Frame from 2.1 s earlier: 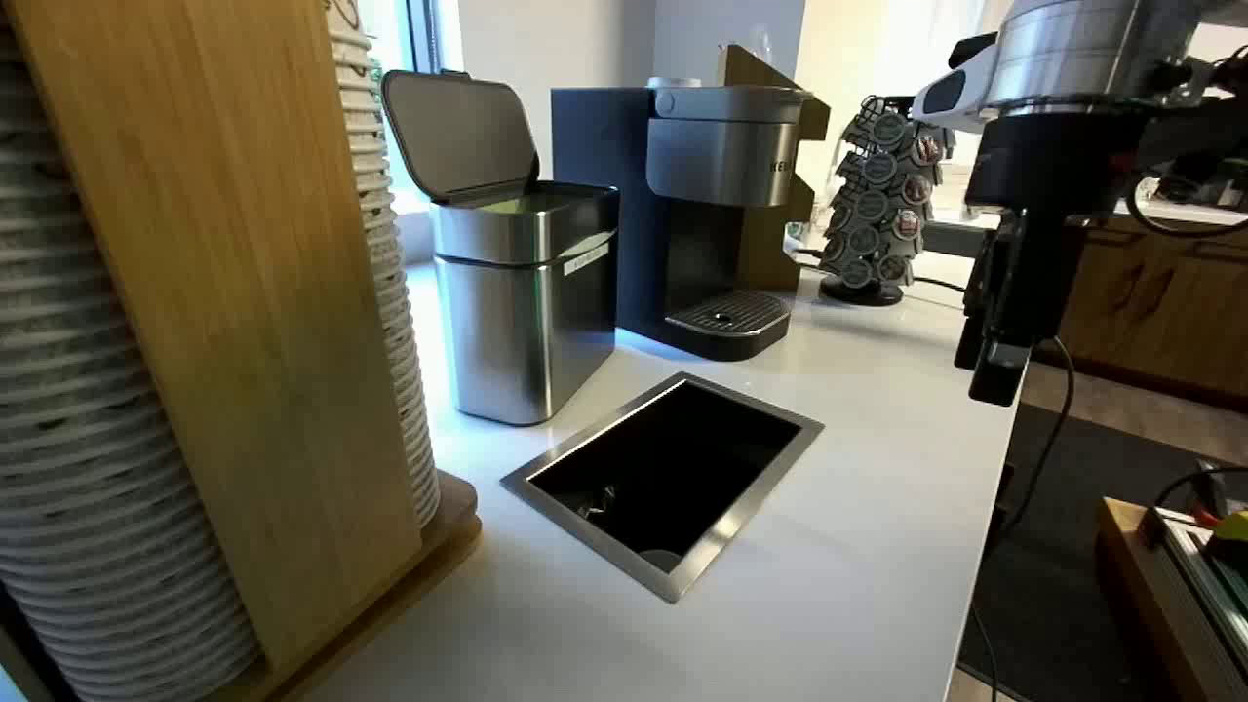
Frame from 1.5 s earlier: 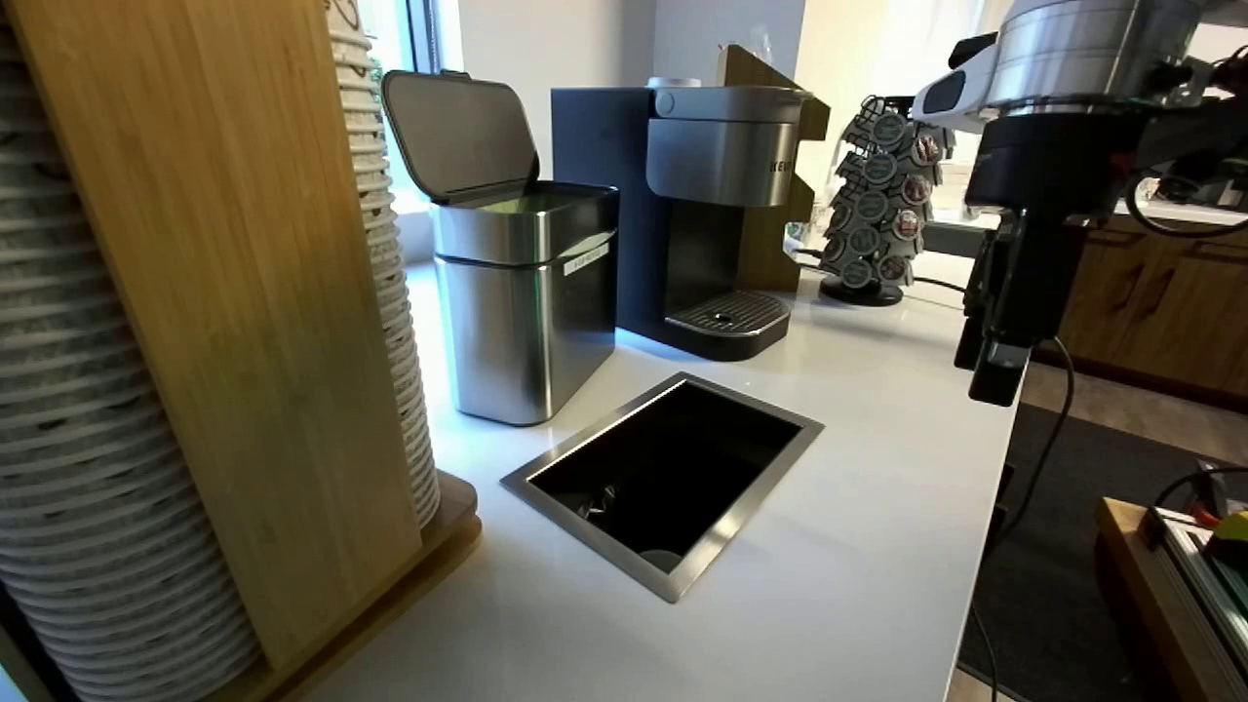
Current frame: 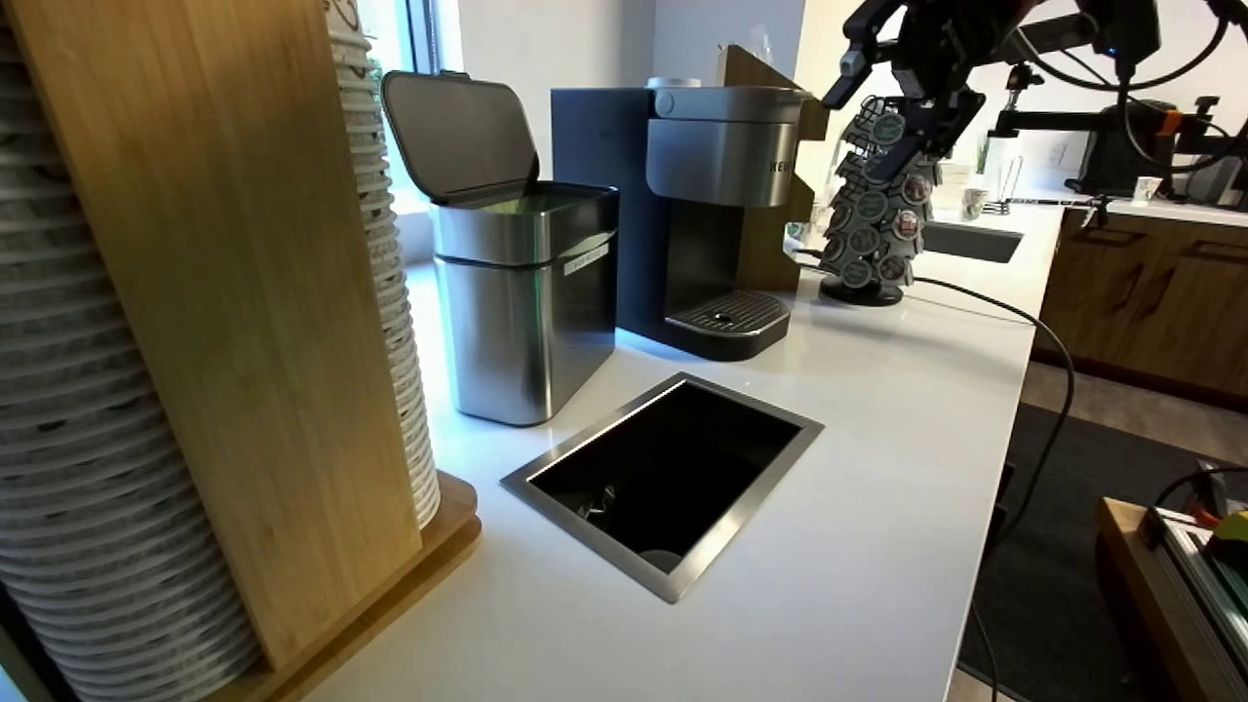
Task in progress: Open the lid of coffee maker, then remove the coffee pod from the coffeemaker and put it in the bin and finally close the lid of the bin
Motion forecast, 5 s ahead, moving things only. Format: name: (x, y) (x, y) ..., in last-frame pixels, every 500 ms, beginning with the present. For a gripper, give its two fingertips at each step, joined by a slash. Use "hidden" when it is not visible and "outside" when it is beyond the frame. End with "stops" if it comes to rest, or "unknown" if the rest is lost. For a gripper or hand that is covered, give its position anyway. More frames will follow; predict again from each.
coffee maker lid with silver handle: (725, 101) (725, 101) (725, 101) (725, 101) (725, 101) (726, 95) (728, 80) (720, 66) (700, 54) stops
gripper: (877, 178)/(832, 112) (857, 160)/(812, 97) (847, 128)/(804, 59) (835, 115)/(795, 43) (811, 109)/(775, 36) (797, 106)/(765, 30) (798, 78)/outside (793, 11)/outside (791, 4)/outside (821, 3)/outside (820, 8)/outside

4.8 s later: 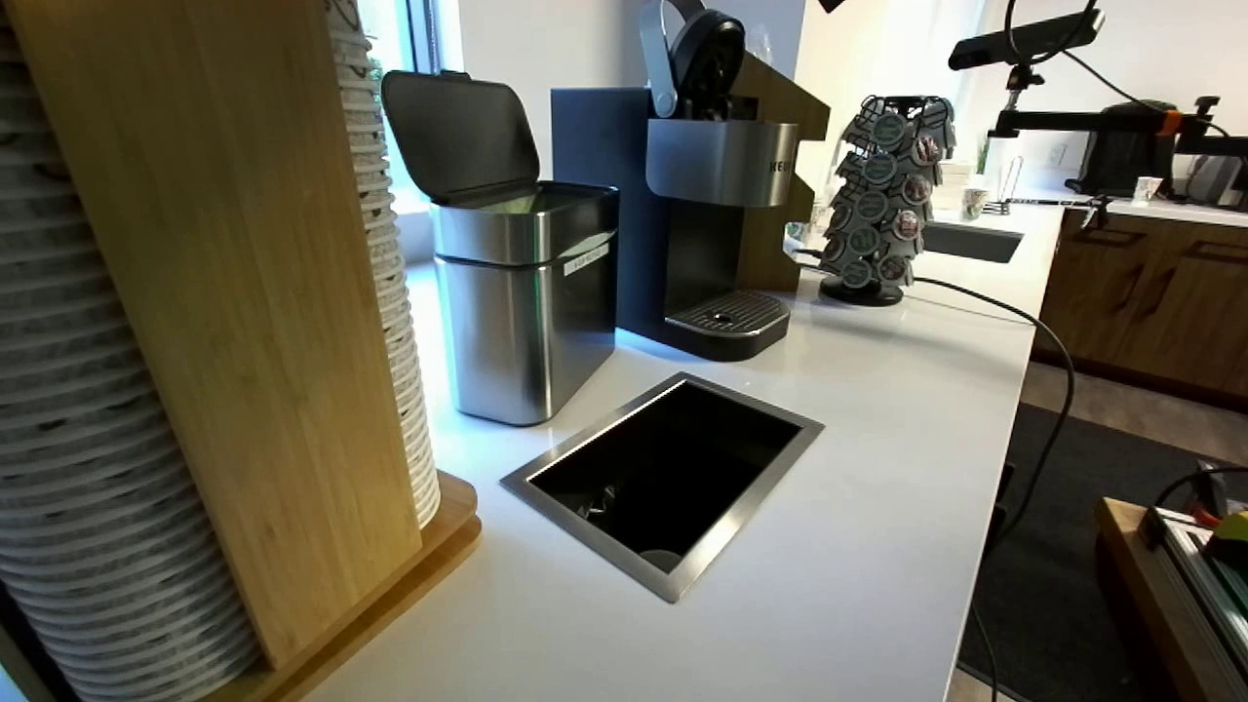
gripper: (821, 6)/outside (819, 5)/outside (812, 4)/outside (812, 41)/(788, 31) (812, 72)/(786, 66) (813, 73)/(786, 66) (803, 86)/(773, 84) (791, 106)/(755, 101) (778, 106)/(739, 100) (771, 111)/(731, 104) (762, 119)/(726, 114)

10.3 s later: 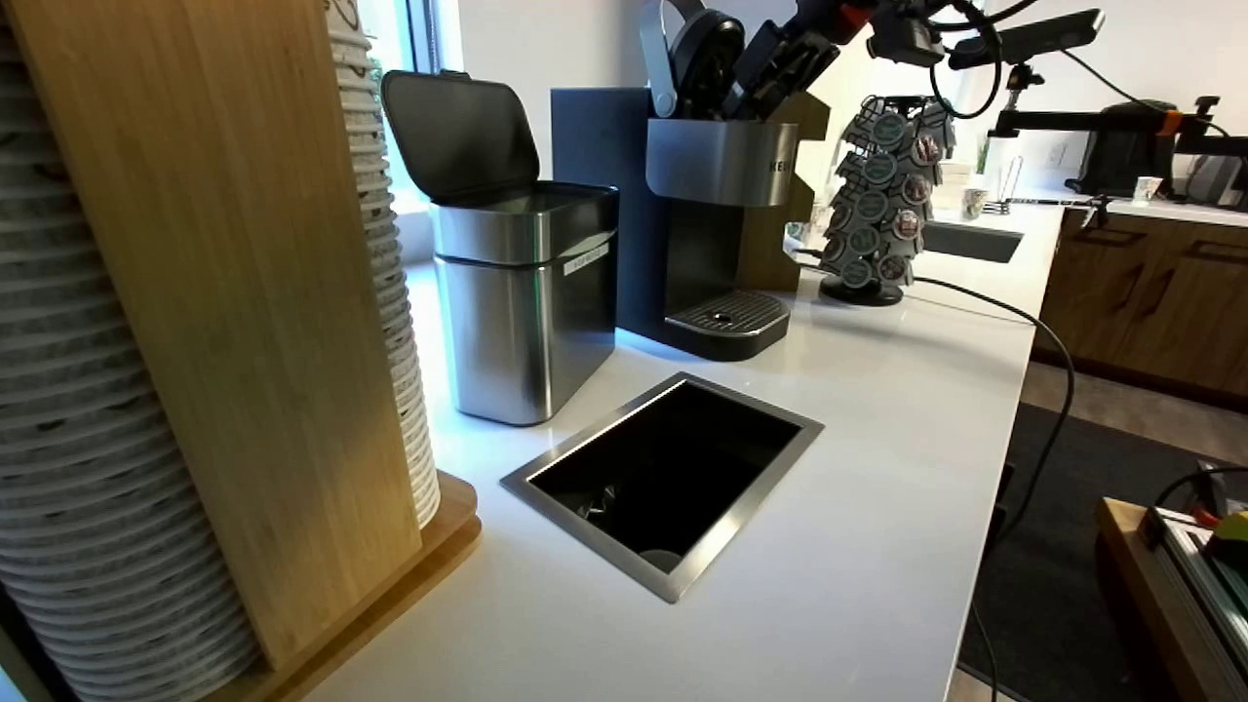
white coffee pod: hidden hidden hidden hidden hidden (755, 76) (759, 71) (767, 61) (733, 60) (637, 72) (572, 86)
gripper: (758, 114)/(728, 114) (755, 118)/(728, 118) (752, 119)/(730, 119) (752, 119)/(730, 118) (753, 106)/(732, 104) (760, 72)/(739, 69) (783, 46)/(762, 40) (801, 34)/(786, 23) (741, 33)/(730, 18) (636, 44)/(617, 33) (584, 56)/(560, 48)

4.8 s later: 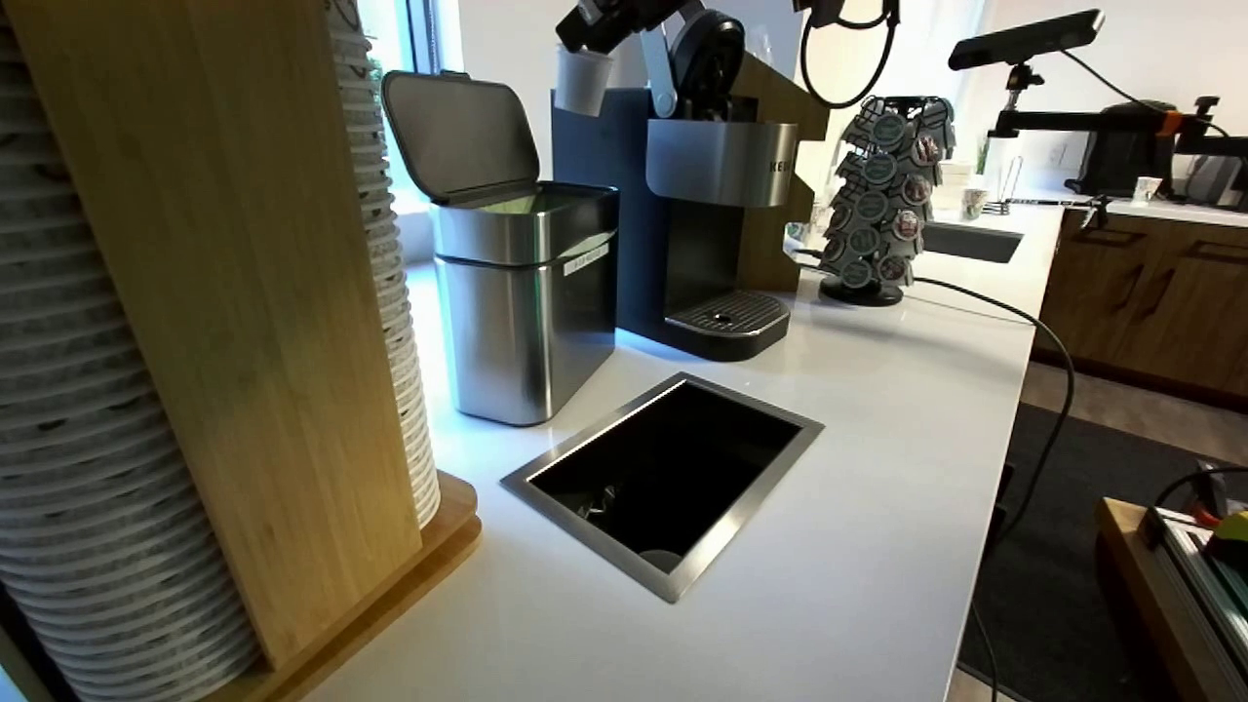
white coffee pod: (581, 80) (558, 95) (533, 112) (501, 144) (499, 160) hidden hidden hidden hidden hidden hidden
gripper: (591, 48)/(567, 40) (584, 52)/(560, 45) (544, 81)/(513, 75) (513, 117)/(480, 114) (516, 126)/(479, 127) (529, 113)/(472, 116) (507, 27)/(443, 16) outside outside (368, 15)/(368, 15) (391, 52)/(390, 53)

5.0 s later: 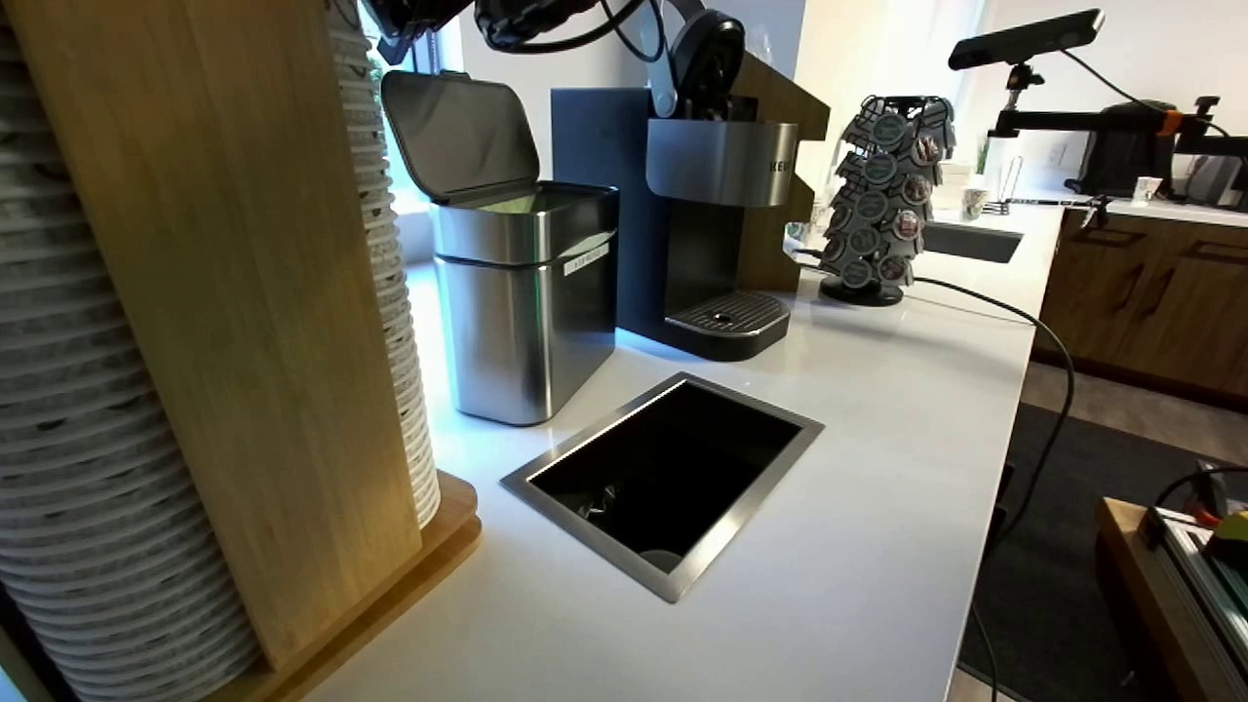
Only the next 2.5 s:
grey bin lid: (462, 136) (462, 136) (465, 135) (471, 133) (510, 174) (525, 192)
gripper: (391, 52)/(390, 53) (400, 69)/(400, 69) (423, 80)/(422, 80) (444, 77)/(444, 77) (484, 69)/(484, 69) (509, 58)/(509, 58)

